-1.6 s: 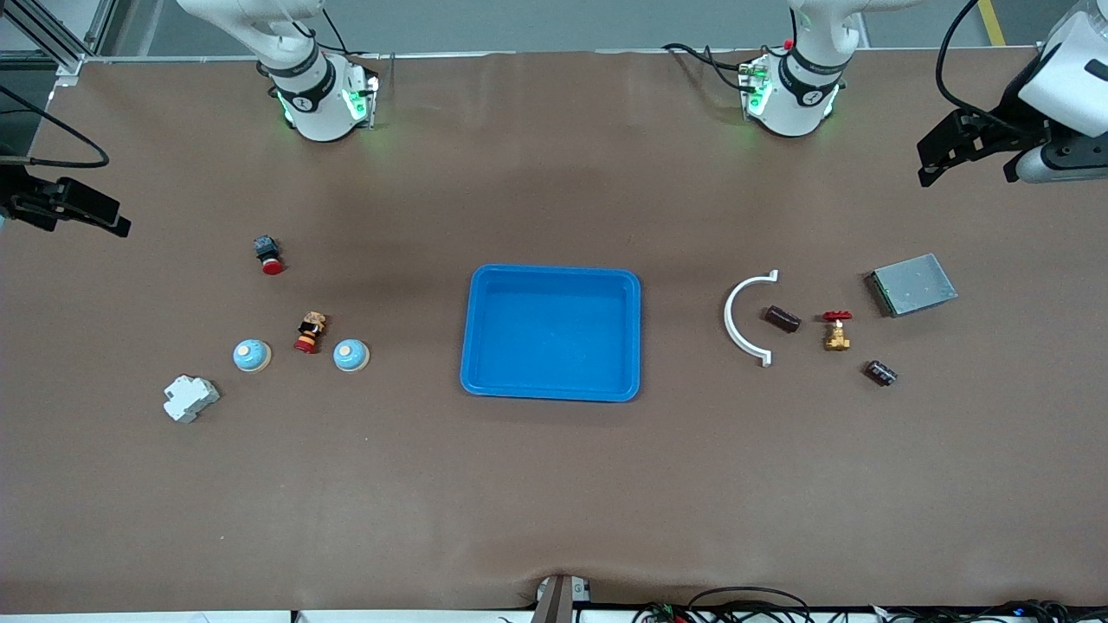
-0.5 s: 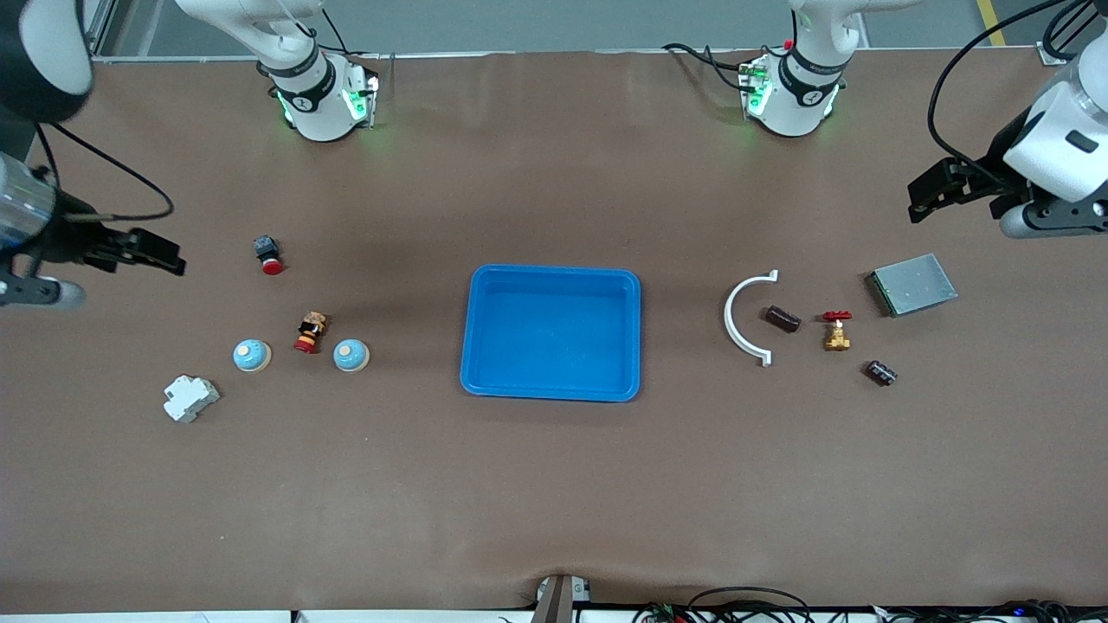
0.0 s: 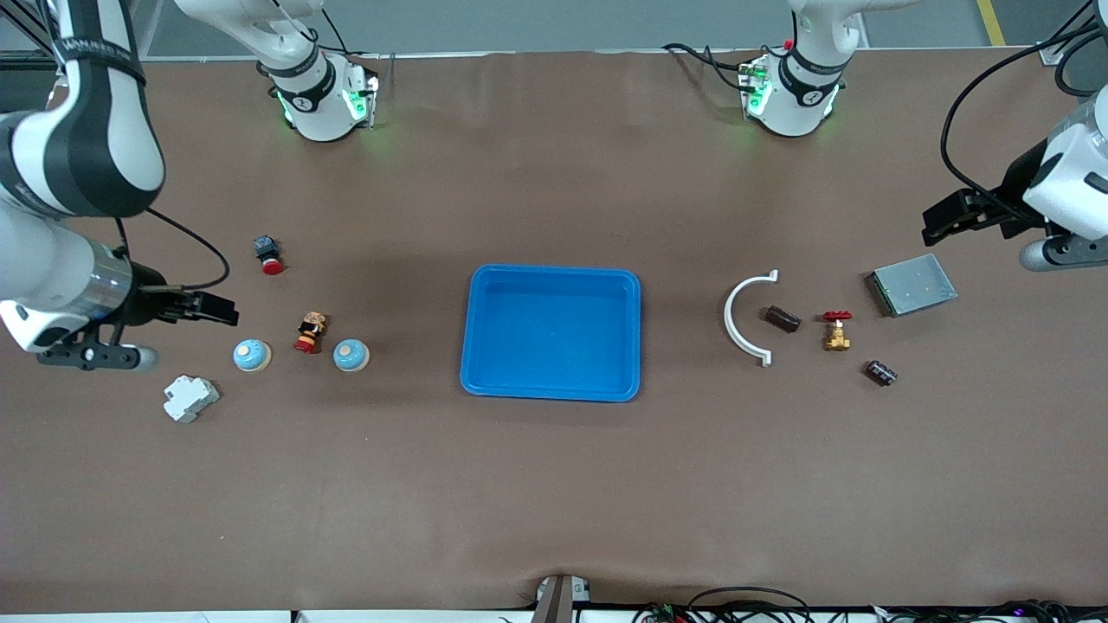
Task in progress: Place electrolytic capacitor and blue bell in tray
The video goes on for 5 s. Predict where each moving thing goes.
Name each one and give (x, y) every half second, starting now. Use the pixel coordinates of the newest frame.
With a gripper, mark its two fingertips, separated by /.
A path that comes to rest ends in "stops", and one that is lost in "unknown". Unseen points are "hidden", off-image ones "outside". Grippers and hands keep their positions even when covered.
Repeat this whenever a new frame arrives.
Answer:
blue bell: (350, 355) (350, 355) (350, 355) (350, 355) (350, 355) (350, 355) (350, 355) (350, 355) (350, 355) (371, 346) (452, 318)
robot's left gripper: (927, 240)/(999, 233) (913, 273)/(974, 256) (897, 297)/(952, 279) (882, 308)/(933, 290) (885, 317)/(932, 297) (873, 332)/(917, 312) (863, 345)/(901, 322) (876, 370)/(911, 346) (875, 382)/(905, 359) (876, 380)/(897, 364) (875, 376)/(888, 367)
robot's right gripper: (180, 318)/(236, 320) (262, 346)/(313, 344) (297, 369)/(346, 366) (308, 377)/(354, 374) (313, 367)/(358, 364) (319, 362)/(364, 359) (326, 359)/(370, 356) (329, 352)/(372, 349) (334, 353)/(364, 351) (351, 347)/(382, 346) (454, 296)/(485, 302)

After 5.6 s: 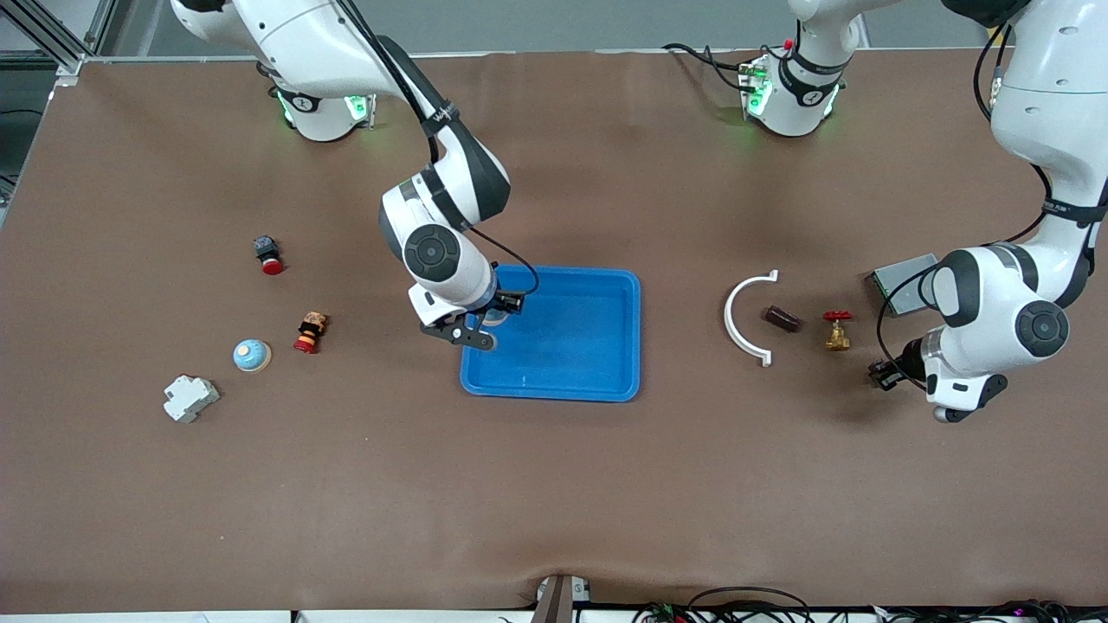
black electrolytic capacitor: (881, 372) (863, 365) (846, 358) (815, 353) (768, 349) (721, 345) (670, 338) (629, 329) (611, 323) stops
robot's left gripper: (875, 378)/(887, 370) (878, 373)/(891, 364) (847, 357)/(861, 348) (803, 353)/(815, 342) (773, 349)/(784, 337) (717, 340)/(728, 327) (661, 338)/(669, 324) (621, 323)/(628, 308) (603, 316)/(609, 301) (600, 322)/(613, 291) (665, 342)/(686, 298)
robot's right gripper: (480, 299)/(511, 307) (488, 304)/(518, 312) (490, 306)/(519, 314) (492, 307)/(522, 314) (495, 306)/(525, 313) (496, 301)/(538, 310) (452, 289)/(500, 294) (307, 289)/(362, 284) (206, 300)/(262, 287) (167, 342)/(219, 326) (196, 366)/(243, 350)

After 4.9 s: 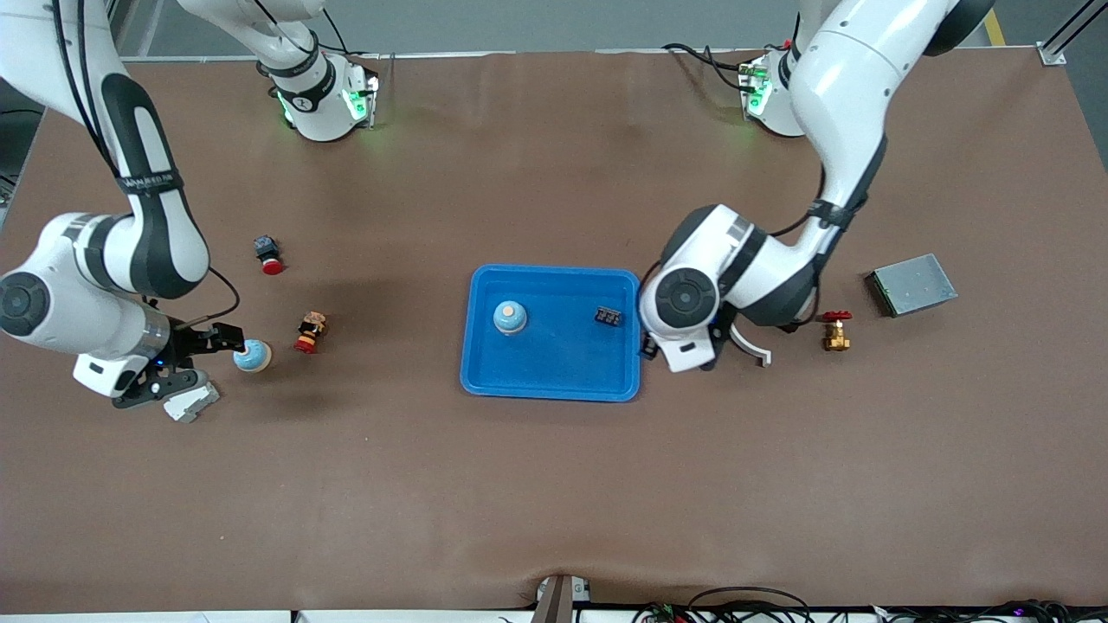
blue bell: (251, 355) (251, 355) (251, 355) (251, 355) (251, 355) (251, 355) (250, 355) (248, 356) (252, 356) (304, 352) (382, 348)
dark brown electrolytic capacitor: hidden hidden (783, 318) hidden (783, 318) (783, 318) (782, 320) (781, 325) (780, 330) (785, 341) (770, 352)
robot's left gripper: (649, 341)/(668, 297) (739, 348)/(761, 303) (794, 328)/(816, 286) (776, 330)/(796, 293) (776, 338)/(795, 301) (777, 339)/(796, 302) (777, 337)/(796, 301) (777, 333)/(790, 305) (776, 331)/(783, 318) (783, 340)/(789, 326) (767, 352)/(772, 337)
robot's right gripper: (193, 364)/(241, 348) (207, 366)/(252, 350) (216, 364)/(259, 347) (218, 362)/(260, 345) (219, 363)/(260, 346) (222, 363)/(263, 347) (230, 362)/(261, 349) (231, 362)/(259, 351) (222, 361)/(252, 350) (290, 350)/(324, 349) (368, 338)/(401, 345)

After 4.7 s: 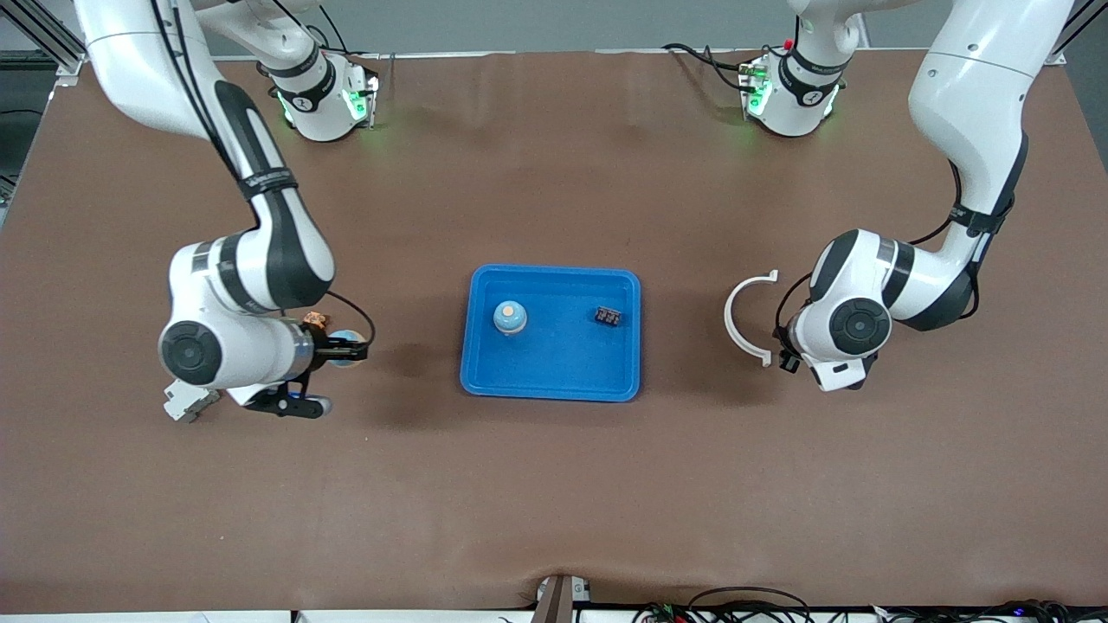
blue bell: (343, 348) (413, 348) (463, 355) (492, 356) stops
dark brown electrolytic capacitor: (789, 348) (754, 355) (690, 352) (653, 356) (613, 360) stops
robot's left gripper: (786, 344)/(793, 329) (749, 354)/(755, 339) (683, 349)/(690, 334) (651, 356)/(657, 341) (606, 366)/(613, 352) (602, 365)/(610, 351) (601, 364)/(608, 351) (598, 371)/(611, 348) (615, 377)/(640, 336) (656, 398)/(688, 356) (797, 378)/(844, 339)
robot's right gripper: (327, 344)/(360, 347) (398, 339)/(430, 348) (449, 346)/(478, 357) (481, 347)/(508, 357) (487, 345)/(514, 355) (488, 345)/(517, 356) (481, 341)/(523, 355) (412, 287)/(464, 298) (306, 220)/(367, 226) (175, 206)/(236, 204) (66, 226)/(131, 230)

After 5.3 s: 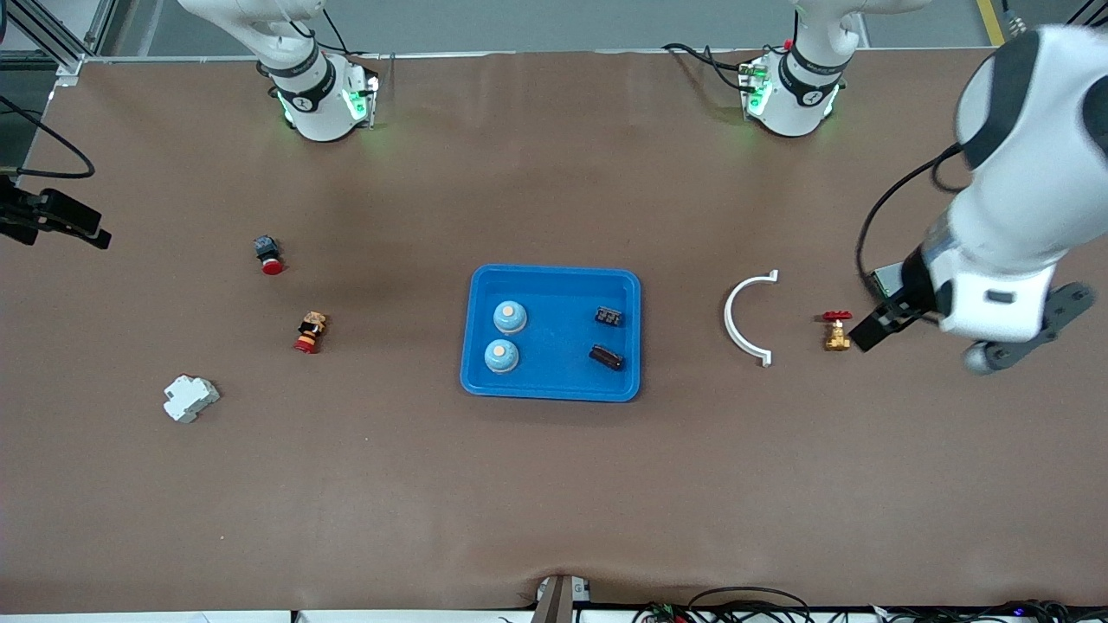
robot's left gripper: (859, 344)/(910, 305) (944, 288)/(1010, 257) (988, 243)/(1064, 222) (996, 204)/(1074, 195) (996, 196)/(1073, 190) (971, 200)/(1050, 197) (961, 198)/(1038, 198) (955, 200)/(1030, 198) (939, 195)/(1013, 190) stops
robot's right gripper: (39, 240)/(107, 243) (42, 237)/(110, 240) (22, 263)/(93, 267) (22, 267)/(92, 270) (19, 243)/(89, 247) (23, 234)/(93, 237) (36, 219)/(104, 222) stops

